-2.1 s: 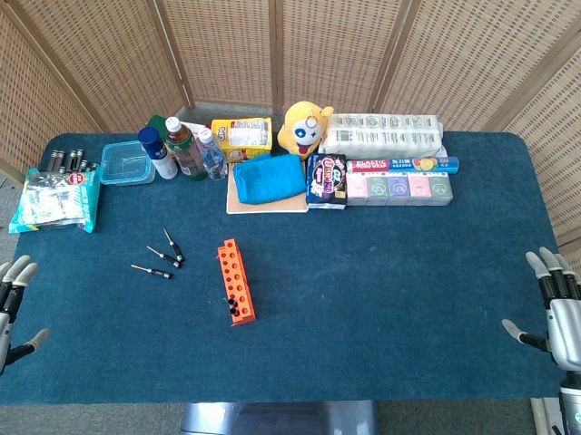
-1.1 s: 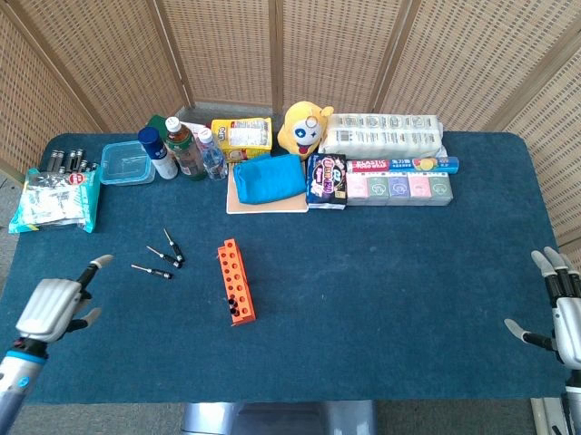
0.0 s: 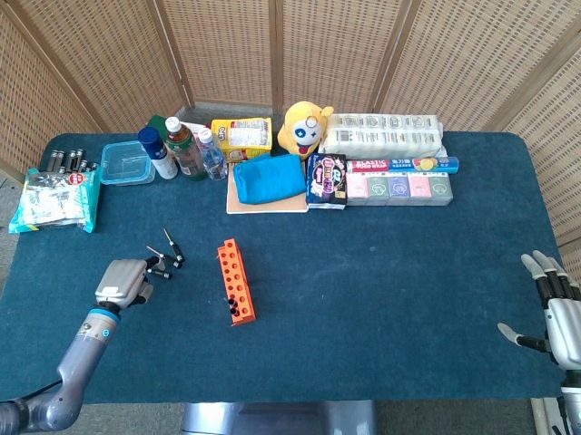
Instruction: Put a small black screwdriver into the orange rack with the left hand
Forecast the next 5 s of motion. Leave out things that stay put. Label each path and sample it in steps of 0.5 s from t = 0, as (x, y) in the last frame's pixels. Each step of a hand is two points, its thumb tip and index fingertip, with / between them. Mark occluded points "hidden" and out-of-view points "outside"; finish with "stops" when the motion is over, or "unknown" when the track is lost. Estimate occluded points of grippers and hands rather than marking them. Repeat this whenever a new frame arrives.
left robot hand: (151, 286)/(163, 268) (154, 285)/(166, 271) (155, 283)/(165, 271) (156, 282)/(166, 270) (157, 285)/(167, 273) (159, 288)/(169, 276) (158, 285)/(168, 275) (159, 285)/(168, 275) stops

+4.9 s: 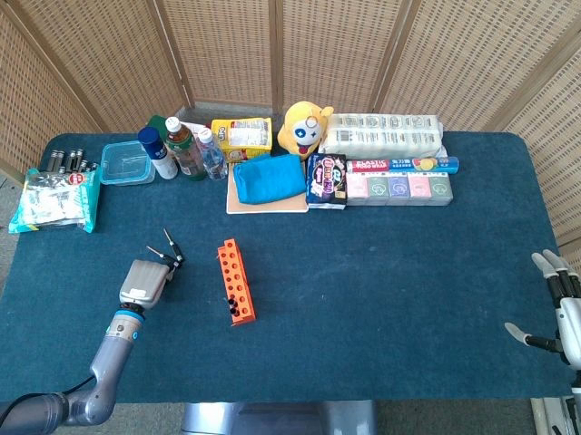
small black screwdriver: hidden hidden (153, 273) (155, 266) (152, 266) (156, 277) (167, 287) (194, 292) (211, 291) (212, 292) (206, 297)
left robot hand: (162, 284)/(169, 279) (163, 284)/(170, 280) (163, 284)/(170, 280) (161, 280)/(164, 279) (152, 277)/(157, 276) (155, 281)/(160, 281) (161, 295)/(168, 293) (184, 297)/(191, 295) (203, 294)/(210, 291) (205, 294)/(211, 292) (199, 299)/(205, 297)
right robot hand: (506, 324)/(533, 255) (506, 324)/(534, 255) (507, 324)/(534, 255) (505, 324)/(532, 255) (502, 326)/(528, 256) (500, 326)/(524, 258) stops

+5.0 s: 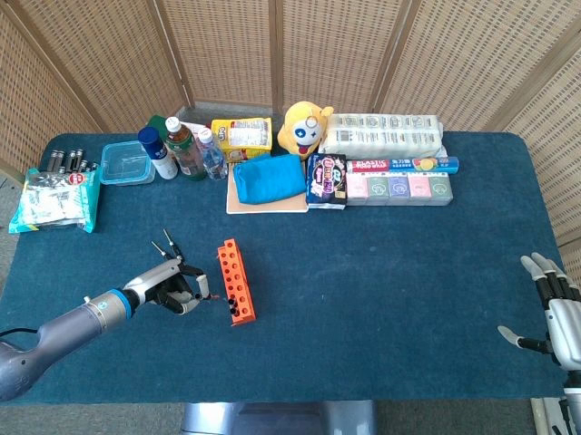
small black screwdriver: (206, 297) (211, 289) (217, 295) (218, 295) (218, 293) (221, 293) stops
left robot hand: (199, 299)/(205, 297) (203, 291)/(210, 288) (211, 296)/(217, 293) (211, 296)/(218, 292) (212, 294)/(219, 291) (215, 294)/(221, 290) (216, 294)/(222, 290) stops

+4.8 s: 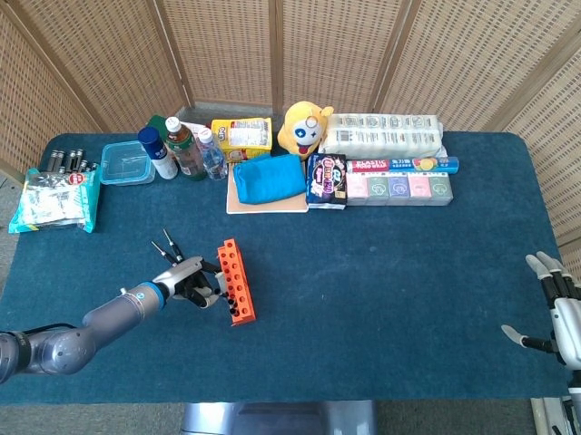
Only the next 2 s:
left robot hand: (219, 295)/(224, 292) (221, 295)/(228, 289) (222, 293)/(231, 285) (199, 288)/(213, 256) (97, 287)/(92, 212)

